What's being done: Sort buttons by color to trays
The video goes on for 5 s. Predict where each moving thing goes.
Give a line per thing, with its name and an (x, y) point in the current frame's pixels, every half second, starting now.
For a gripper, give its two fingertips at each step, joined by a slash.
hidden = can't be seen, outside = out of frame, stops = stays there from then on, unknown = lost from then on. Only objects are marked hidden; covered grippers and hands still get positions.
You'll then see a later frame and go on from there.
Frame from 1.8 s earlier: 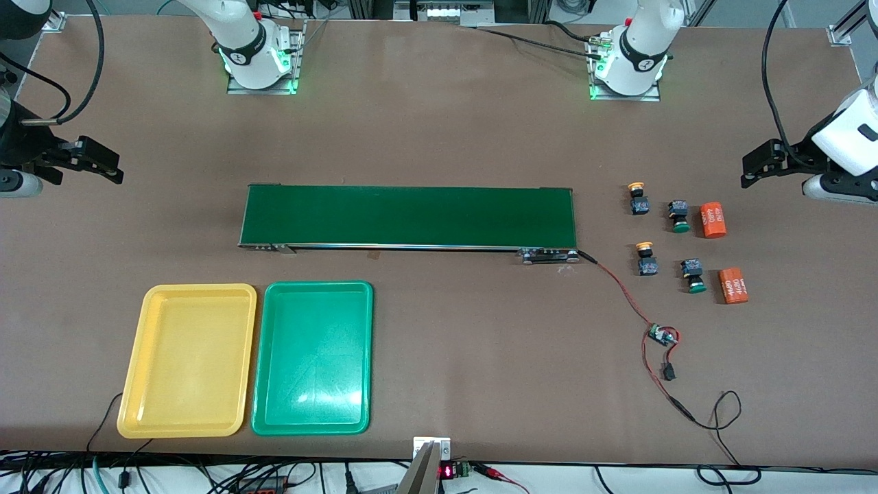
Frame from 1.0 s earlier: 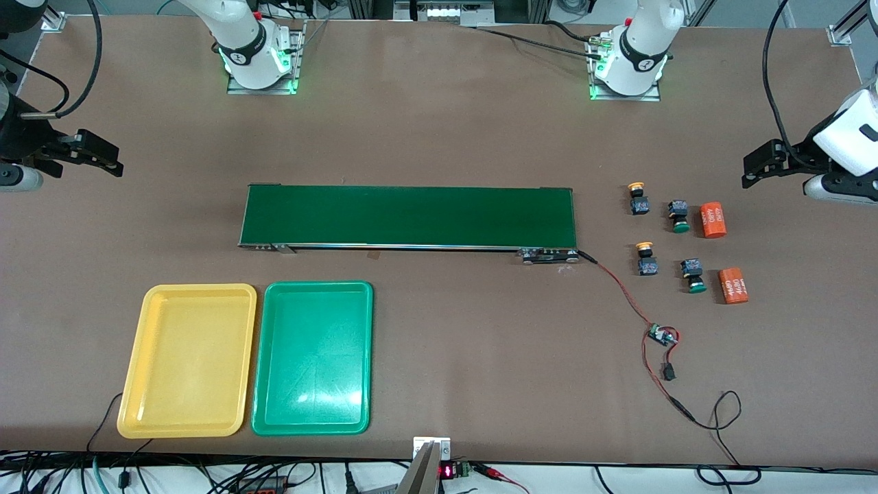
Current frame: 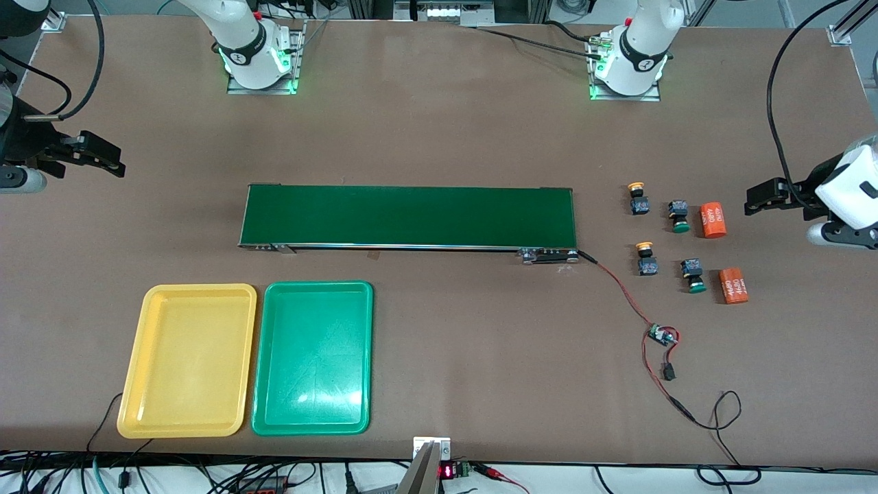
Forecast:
orange cylinder: (734, 285) (734, 285) (734, 285) (734, 285) (735, 286) (742, 279) (719, 263) (662, 246) (594, 236) (556, 226) (540, 222)
robot's left gripper: (748, 211)/(801, 216) (761, 256)/(813, 257) (745, 286)/(788, 285) (719, 287)/(757, 286) (720, 286)/(743, 285) (734, 280)/(754, 280) (717, 253)/(738, 258) (665, 237)/(677, 254) (595, 225)/(599, 246) (549, 218)/(551, 238) (544, 212)/(543, 232)

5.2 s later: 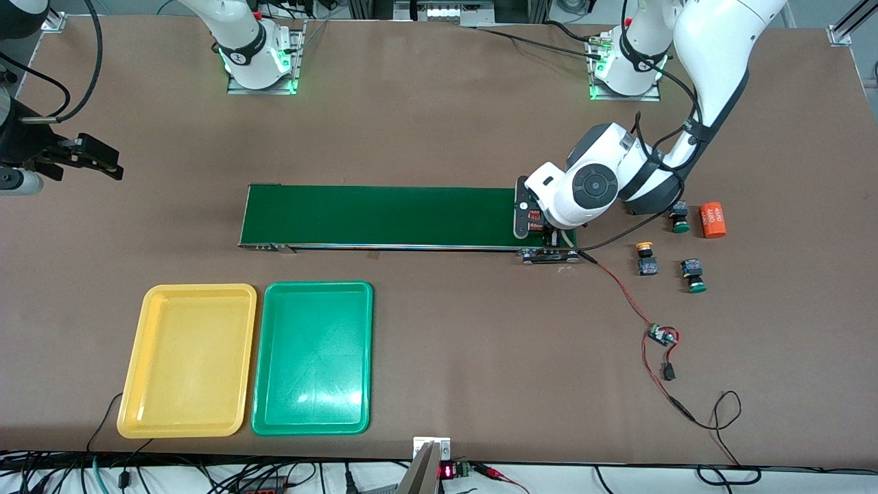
orange cylinder: (536, 221) (531, 218) (524, 217) (516, 217) (508, 217) (500, 217) (492, 217) (484, 217) (478, 217) (468, 216) (461, 215)
yellow push button: (646, 259) (646, 259) (646, 259) (646, 259) (646, 259) (646, 259) (645, 259) (618, 245) (575, 224) (544, 212) (540, 214)
robot's left gripper: (544, 209)/(543, 234) (557, 196)/(569, 232) (600, 205)/(633, 229) (648, 238)/(689, 247) (647, 260)/(685, 263) (632, 269)/(666, 270) (635, 267)/(652, 267) (627, 262)/(642, 262) (563, 234)/(580, 234) (534, 221)/(550, 221) (539, 227)/(572, 227)
robot's right gripper: (63, 175)/(118, 175) (62, 177)/(118, 176) (65, 185)/(120, 185) (75, 191)/(128, 191) (70, 194)/(120, 194) (77, 195)/(127, 195) (80, 194)/(130, 193) (100, 196)/(149, 195) (122, 204)/(169, 203) (146, 212)/(191, 210) (135, 212)/(181, 210)

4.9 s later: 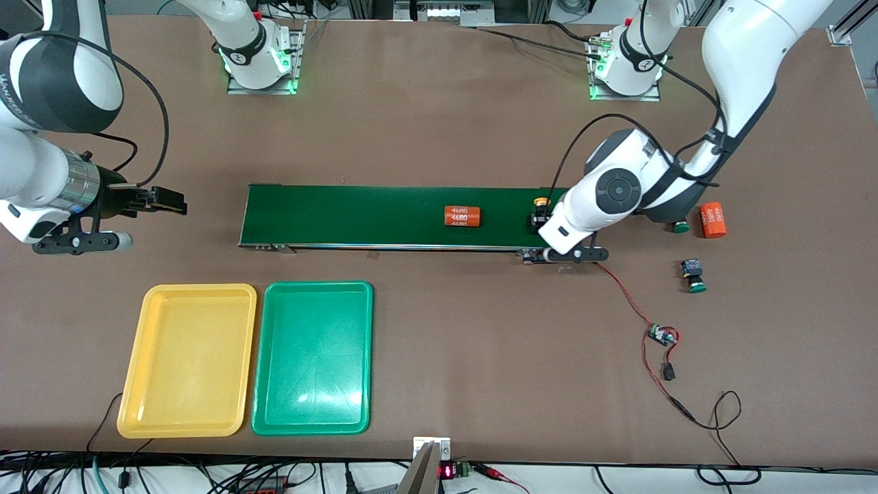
orange cylinder: (462, 215) (454, 215) (446, 215) (439, 215) (431, 215) (423, 214) (415, 214) (408, 214) (400, 214) (393, 214) (386, 214)
yellow push button: (540, 214) (533, 214) (526, 214) (518, 214) (510, 214) (502, 214) (495, 214) (487, 214) (480, 214) (472, 214) (466, 214)
yellow push button: hidden hidden (638, 199) (638, 199) (637, 199) (634, 198) (641, 201) (624, 203) (568, 205) (547, 214) (540, 214)
robot's left gripper: (535, 226)/(565, 226) (579, 227)/(620, 222) (645, 229)/(686, 225) (629, 218)/(665, 216) (625, 210)/(656, 209) (624, 205)/(646, 204) (634, 207)/(649, 206) (623, 213)/(641, 213) (554, 216)/(571, 216) (538, 221)/(554, 221) (536, 226)/(567, 226)
robot's right gripper: (137, 212)/(183, 210) (131, 212)/(177, 210) (129, 218)/(175, 216) (101, 224)/(150, 225) (100, 225)/(150, 229) (88, 221)/(140, 225) (86, 200)/(138, 203) (91, 189)/(142, 192) stops

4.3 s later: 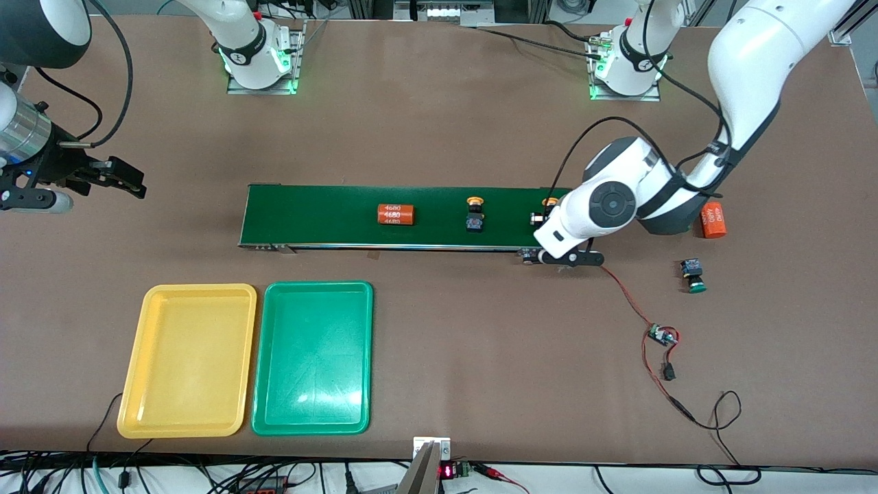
orange cylinder: (395, 214) (388, 214) (381, 214) (374, 214) (367, 214) (360, 214) (352, 214) (344, 214) (336, 213) (329, 213) (322, 213)
yellow push button: (475, 214) (468, 214) (461, 214) (454, 214) (446, 214) (438, 214) (431, 214) (423, 213) (415, 213) (409, 213) (401, 213)
yellow push button: (549, 214) (542, 214) (535, 214) (528, 214) (520, 214) (513, 214) (506, 214) (498, 213) (489, 213) (483, 213) (475, 213)
green push button: (694, 276) hidden hidden hidden (694, 276) (694, 276) (692, 275) (654, 260) (586, 237) (557, 226) (539, 221)
robot's left gripper: (543, 223)/(558, 223) (533, 220)/(557, 221) (574, 240)/(614, 235) (660, 257)/(704, 255) (696, 274)/(736, 274) (676, 271)/(712, 274) (680, 273)/(700, 274) (658, 260)/(675, 261) (578, 235)/(595, 236) (538, 219)/(555, 220) (542, 227)/(578, 226)
robot's right gripper: (90, 191)/(141, 194) (88, 192)/(139, 195) (90, 193)/(141, 196) (91, 177)/(141, 181) (75, 162)/(124, 169) (80, 201)/(129, 207) (71, 216)/(121, 223) (83, 228)/(131, 235) (109, 237)/(156, 241) (142, 241)/(188, 242) (207, 230)/(252, 233)

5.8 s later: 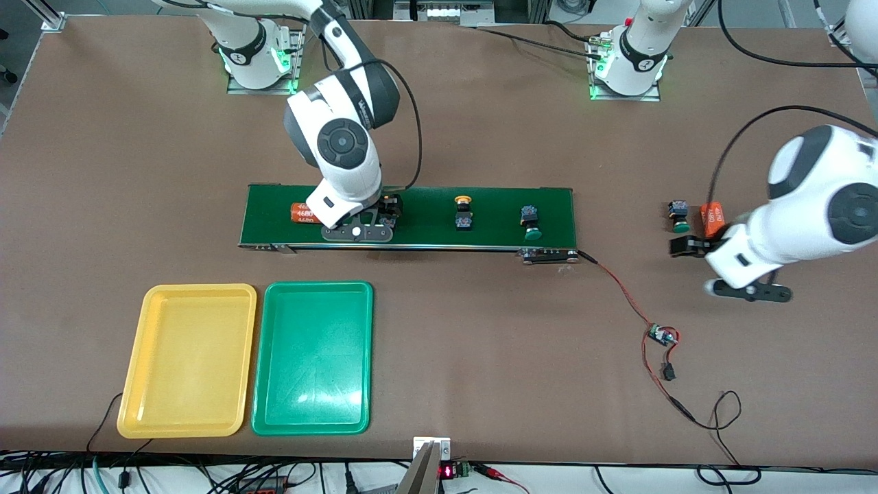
orange cylinder: (309, 213) (301, 213) (294, 213) (285, 213) (278, 213) (270, 213) (264, 213) (256, 214) hidden (230, 221) (207, 220)
orange cylinder: (712, 220) (712, 220) (712, 220) (712, 220) (717, 221) (711, 224) (645, 230) (558, 224) (537, 217) (526, 212) (516, 206)
yellow push button: (388, 213) hidden hidden hidden (224, 314) (210, 333) (213, 348) stops
yellow push button: (462, 213) (456, 213) (448, 213) (439, 213) (431, 213) (424, 213) (416, 213) (407, 211) (399, 211) (391, 211) (386, 211)
green push button: (530, 222) (522, 222) (514, 222) (506, 222) (499, 222) (490, 222) (483, 222) (474, 221) (465, 221) (458, 221) (449, 221)
robot's left gripper: (674, 252)/(718, 256) (720, 243)/(761, 253) (717, 232)/(754, 242) (702, 219)/(736, 224) (707, 222)/(726, 224) (701, 220)/(721, 228) (643, 226)/(657, 242) (553, 219)/(560, 238) (539, 208)/(546, 232) (567, 202)/(586, 236) (630, 221)/(666, 244)
robot's right gripper: (345, 214)/(385, 216) (360, 219)/(397, 222) (365, 220)/(392, 223) (357, 233)/(374, 236) (239, 299)/(257, 303) (197, 342)/(215, 342) (197, 352)/(222, 352) (200, 342)/(242, 340) (246, 281)/(289, 279) (306, 229)/(346, 230) (352, 208)/(391, 213)

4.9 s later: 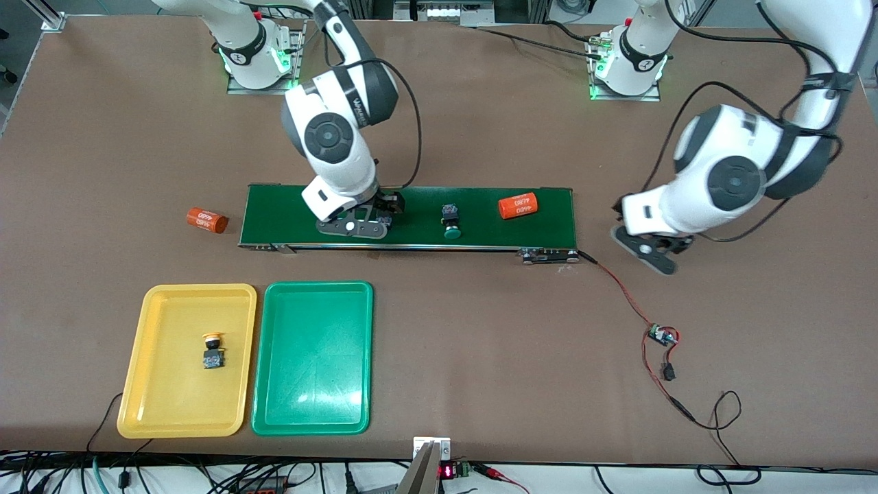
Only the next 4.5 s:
orange cylinder: (517, 206) (510, 208) (503, 211) (496, 213) (488, 213) (481, 213) (473, 213) (465, 213) (457, 213) (451, 213)
yellow push button: (386, 211) hidden hidden hidden (267, 263) (181, 298) (174, 331) stops
green push button: (450, 221) (442, 221) (434, 221) (426, 221) (418, 221) (411, 221) (403, 221) (395, 221) (387, 221) (381, 221)
green push button: hidden hidden hidden (679, 217) (678, 217) (678, 217) (669, 216) (605, 214) (539, 212) (530, 215)
robot's left gripper: (622, 218)/(656, 243) (677, 222)/(716, 235) (699, 229)/(739, 232) (672, 232)/(707, 232) (661, 222)/(693, 222) (666, 216)/(680, 216) (670, 219)/(687, 220) (580, 215)/(596, 216) (533, 214)/(548, 216) (529, 222)/(564, 224)
robot's right gripper: (350, 209)/(389, 214) (353, 214)/(390, 219) (355, 218)/(386, 222) (356, 226)/(373, 230) (251, 272)/(268, 278) (162, 306)/(180, 310) (168, 336)/(186, 338) (159, 344)/(187, 347) (166, 306)/(207, 309) (226, 256)/(266, 259)

